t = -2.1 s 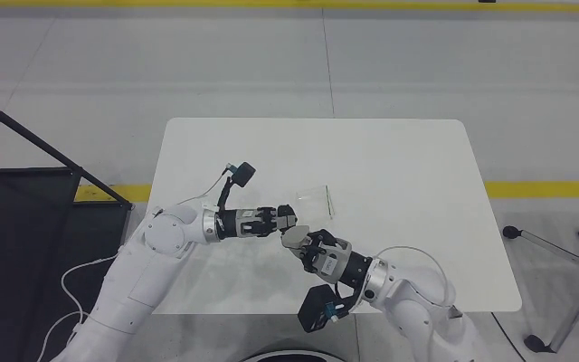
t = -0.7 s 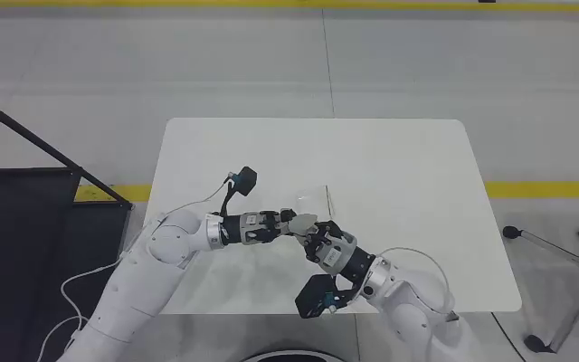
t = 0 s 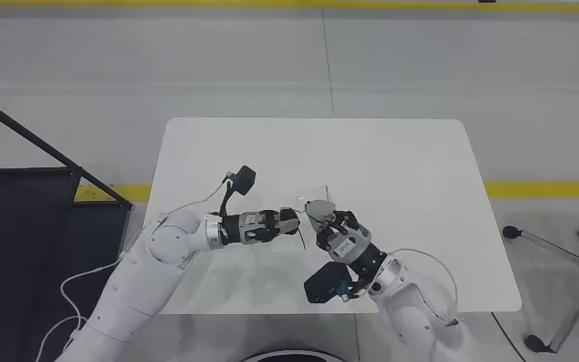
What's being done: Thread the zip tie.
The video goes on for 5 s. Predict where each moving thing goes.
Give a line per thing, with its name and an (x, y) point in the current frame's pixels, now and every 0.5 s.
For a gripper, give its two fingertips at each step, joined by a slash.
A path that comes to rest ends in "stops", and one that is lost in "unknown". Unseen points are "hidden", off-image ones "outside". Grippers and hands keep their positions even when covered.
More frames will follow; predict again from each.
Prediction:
robot's left gripper: (301, 221)/(301, 221) (298, 215)/(298, 216) (296, 211)/(296, 212) (296, 210)/(296, 210) (296, 211)/(297, 211) (297, 212)/(297, 212) (296, 211)/(296, 212) (295, 209)/(295, 209) (296, 207)/(297, 207) (298, 211)/(298, 211) (296, 206)/(296, 207)
robot's right gripper: (305, 204)/(305, 204) (294, 213)/(295, 211) (291, 231)/(304, 211) (291, 237)/(300, 220) (285, 238)/(290, 226) (285, 232)/(289, 224) (289, 227)/(289, 226) (288, 230)/(289, 229) (292, 225)/(293, 224) (293, 221)/(293, 220) (290, 229)/(296, 217)

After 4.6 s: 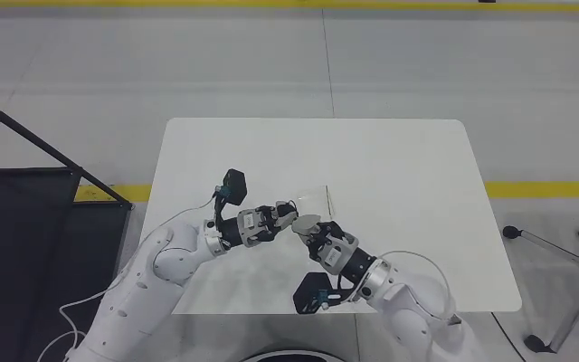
robot's left gripper: (299, 211)/(299, 212) (295, 205)/(295, 205) (293, 200)/(293, 200) (294, 209)/(294, 210) (296, 212)/(296, 212) stops
robot's right gripper: (292, 221)/(292, 220) (288, 235)/(301, 212) (288, 258)/(313, 215) (304, 253)/(341, 204) (296, 243)/(314, 211) (289, 238)/(294, 219) (287, 232)/(290, 221) (290, 226)/(290, 225) (289, 227)/(290, 227) (287, 230)/(287, 229) (288, 234)/(288, 234)

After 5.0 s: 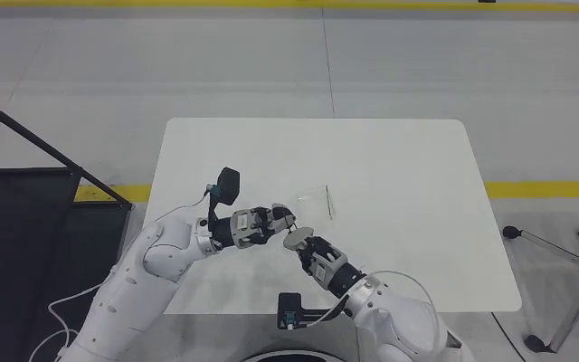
black zip tie: (290, 224) (293, 224) (294, 223) (294, 221) (292, 218) (289, 215) (287, 212) (288, 215) stops
robot's left gripper: (295, 215)/(295, 216) (299, 219)/(299, 220) (298, 218)/(298, 219) (298, 218)/(298, 218) (296, 213)/(296, 213) (288, 202)/(288, 202) (287, 201)/(288, 201) (290, 204)/(290, 204) (290, 206)/(290, 206) (290, 206)/(290, 207) (274, 193)/(283, 240)
robot's right gripper: (288, 234)/(288, 234) (291, 225)/(291, 225) (286, 233)/(286, 232) (292, 224)/(292, 224) (288, 235)/(293, 218) (297, 275)/(339, 212) (298, 277)/(337, 212) (293, 254)/(319, 198) (291, 224)/(297, 211) (296, 218)/(296, 217) (304, 214)/(304, 213)

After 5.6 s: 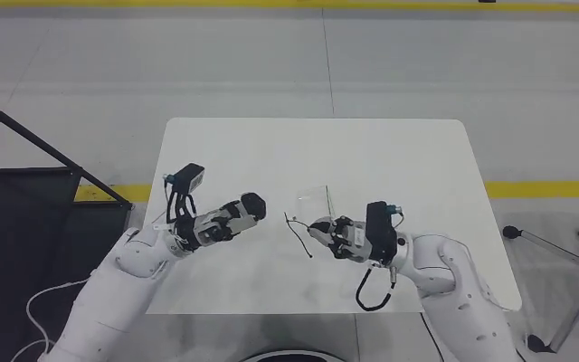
black zip tie: (299, 233) (291, 235) (289, 235) (289, 233) (282, 220) (284, 217) (286, 226) (288, 235) (289, 244) stops
robot's left gripper: (263, 199)/(253, 223) (277, 205)/(268, 221) (280, 210)/(276, 217) (277, 212)/(277, 212) (260, 200)/(260, 200) (249, 196)/(249, 196) (245, 194)/(245, 194) (261, 201)/(257, 206) (278, 206)/(268, 217) (276, 210)/(273, 213) (273, 211)/(272, 211)
robot's right gripper: (307, 228)/(307, 228) (301, 232)/(301, 232) (300, 233)/(300, 232) (301, 232)/(301, 232) (308, 231)/(308, 230) (317, 233)/(317, 233) (325, 240)/(325, 239) (315, 253)/(315, 253) (307, 253)/(307, 252) stops

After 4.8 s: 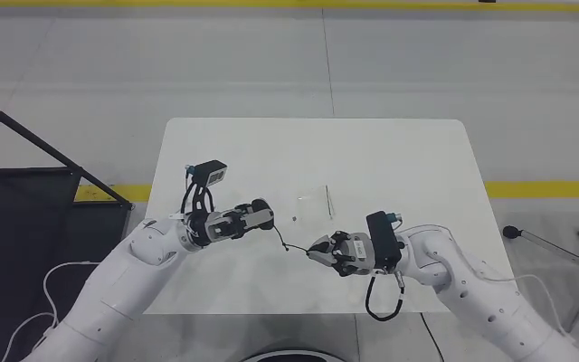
black zip tie: (287, 243) (287, 242) (289, 242) (290, 242) (290, 241) (290, 238) (291, 235) (291, 243) (295, 247) (309, 224) (323, 201)
robot's left gripper: (274, 211)/(274, 211) (276, 209)/(270, 214) (277, 206)/(265, 218) (276, 207)/(266, 217) (275, 208)/(266, 216) (271, 211)/(270, 212) (262, 206)/(262, 206) (259, 205)/(258, 206) (257, 191)/(229, 214) (233, 188)/(209, 218) (234, 191)/(210, 222)
robot's right gripper: (306, 252)/(306, 252) (307, 252)/(307, 252) (308, 251)/(308, 250) (309, 251)/(309, 251) (307, 253)/(307, 253) (307, 253)/(307, 253) (320, 253)/(320, 252) (328, 258)/(328, 257) (324, 242)/(324, 241) (345, 222)/(345, 222) (340, 217)/(340, 216)

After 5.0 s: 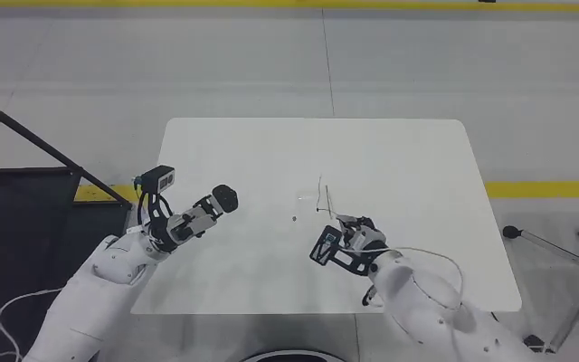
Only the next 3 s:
robot's right gripper: (340, 217)/(340, 216) (336, 209)/(336, 208) (327, 216)/(327, 215) (320, 225)/(322, 219) (316, 233)/(325, 208) (313, 233)/(347, 183) (330, 222)/(386, 171)

